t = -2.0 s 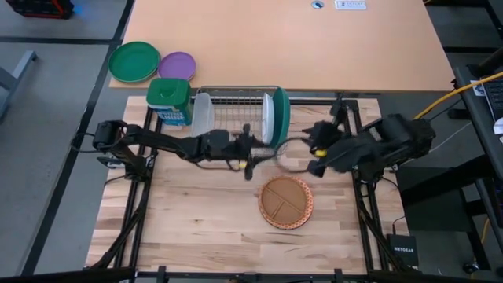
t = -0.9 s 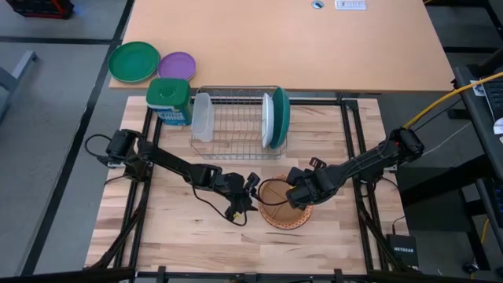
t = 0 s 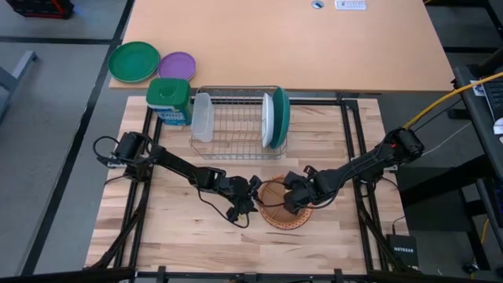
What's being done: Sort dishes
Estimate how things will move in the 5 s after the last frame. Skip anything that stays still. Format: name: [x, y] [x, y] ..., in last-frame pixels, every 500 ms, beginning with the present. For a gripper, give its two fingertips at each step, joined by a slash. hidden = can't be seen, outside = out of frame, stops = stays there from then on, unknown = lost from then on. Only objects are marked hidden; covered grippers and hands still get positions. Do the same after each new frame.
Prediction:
brown divided plate: [284, 201] [284, 201] [284, 201] [283, 203] [280, 206] [277, 209] stops
robot's right gripper: [290, 191]/[293, 187] [304, 183]/[308, 179] [304, 183]/[308, 179] [302, 187]/[305, 183] [297, 192]/[300, 188] [294, 193]/[297, 190] [295, 193]/[298, 189] [296, 191]/[300, 188] [297, 193]/[300, 190] stops

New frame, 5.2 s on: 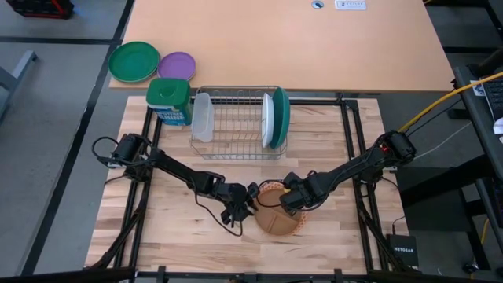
brown divided plate: [277, 211] [274, 215] [272, 218] [277, 211] [275, 204] [273, 190] [254, 146] [238, 112] [236, 117] [237, 124] [238, 126]
robot's left gripper: [258, 211]/[254, 215] [257, 213]/[252, 216] [252, 223]/[251, 223] [260, 223]/[259, 223] [260, 224]/[260, 224] [262, 214]/[262, 214] [251, 156]/[251, 156] [243, 122]/[243, 122] [237, 120]/[237, 120] [240, 127]/[240, 127] [243, 129]/[243, 129]
robot's right gripper: [295, 196]/[298, 192] [291, 199]/[294, 195] [290, 199]/[293, 195] [293, 184]/[296, 180] [295, 161]/[298, 156] [302, 138]/[306, 133] [330, 108]/[335, 104] [332, 114]/[337, 109] [329, 122]/[333, 118] stops

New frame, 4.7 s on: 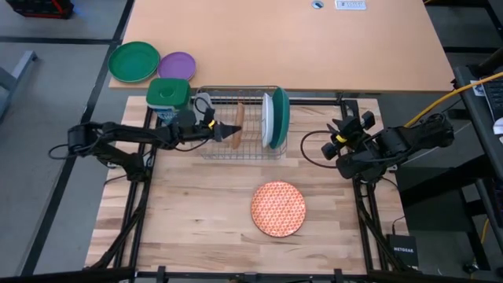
brown divided plate: [238, 126] [237, 126] [234, 125] [231, 124] [229, 123] [228, 122] [228, 122] stops
robot's left gripper: [241, 128]/[241, 128] [241, 124]/[241, 124] [236, 116]/[237, 116] [234, 113]/[236, 113] [232, 111]/[235, 112] [232, 111]/[236, 114] [231, 110]/[236, 116] [230, 109]/[237, 118] [224, 105]/[232, 111] [225, 107]/[233, 113] [222, 103]/[230, 108]
robot's right gripper: [327, 125]/[332, 121] [326, 126]/[331, 122] [326, 128]/[331, 124] [326, 130]/[330, 126] [326, 132]/[330, 128] [324, 137]/[328, 133] [323, 139]/[327, 136] stops

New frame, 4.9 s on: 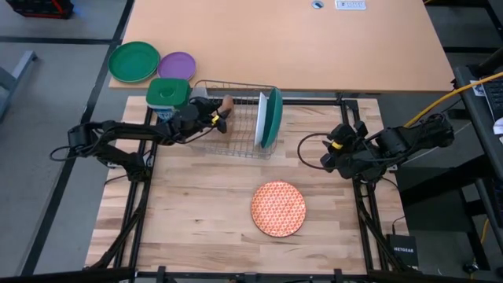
orange patterned plate: [278, 209] [278, 209] [278, 209] [278, 209] [276, 211] [272, 215] [265, 221] [263, 223] [262, 224] stops
robot's left gripper: [223, 104]/[231, 109] [222, 102]/[230, 107] [240, 133]/[240, 146] [240, 187]/[235, 200] [244, 201]/[239, 211] [245, 204]/[240, 214] [241, 208]/[235, 217] [237, 216]/[231, 223] [244, 220]/[237, 226] stops
robot's right gripper: [323, 142]/[327, 138] [321, 145]/[325, 141] [317, 153]/[321, 149] [305, 183]/[308, 179] [302, 194]/[306, 190] [296, 196]/[300, 193] [283, 200]/[287, 197] [278, 202]/[282, 199] [274, 206]/[277, 203] stops

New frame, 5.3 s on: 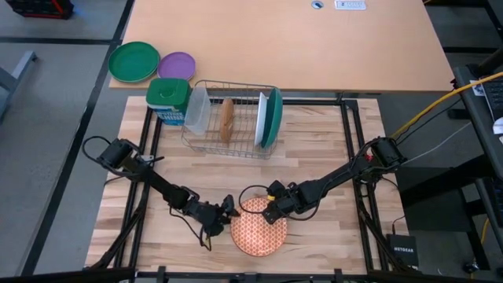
robot's left gripper: [241, 217]/[235, 223] [234, 214]/[229, 221] [231, 218]/[225, 225] [232, 225]/[227, 231] stops

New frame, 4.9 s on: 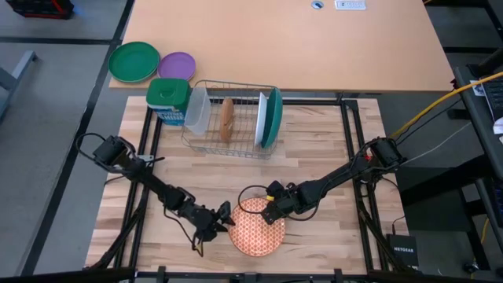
orange patterned plate: [257, 226] [257, 226] [257, 226] [257, 226] [258, 226] [258, 226] [260, 220] [262, 214] [255, 191] [246, 164] [237, 137]
robot's left gripper: [235, 226]/[229, 231] [236, 228]/[230, 234] [238, 223]/[232, 230] [240, 222]/[233, 228] [236, 228]/[234, 229] [235, 232]/[235, 232] [239, 232]/[239, 232] [241, 228]/[241, 228] [241, 209]/[241, 209] [229, 179]/[229, 179] [224, 146]/[224, 146]
robot's right gripper: [271, 205]/[274, 202] [271, 205]/[274, 202] [271, 205]/[274, 202] [270, 205]/[273, 202] [270, 205]/[273, 202] [266, 203]/[269, 200] [263, 202]/[265, 198] [275, 194]/[278, 189] [284, 178]/[287, 172] [306, 140]/[310, 134] [313, 131]/[317, 125]

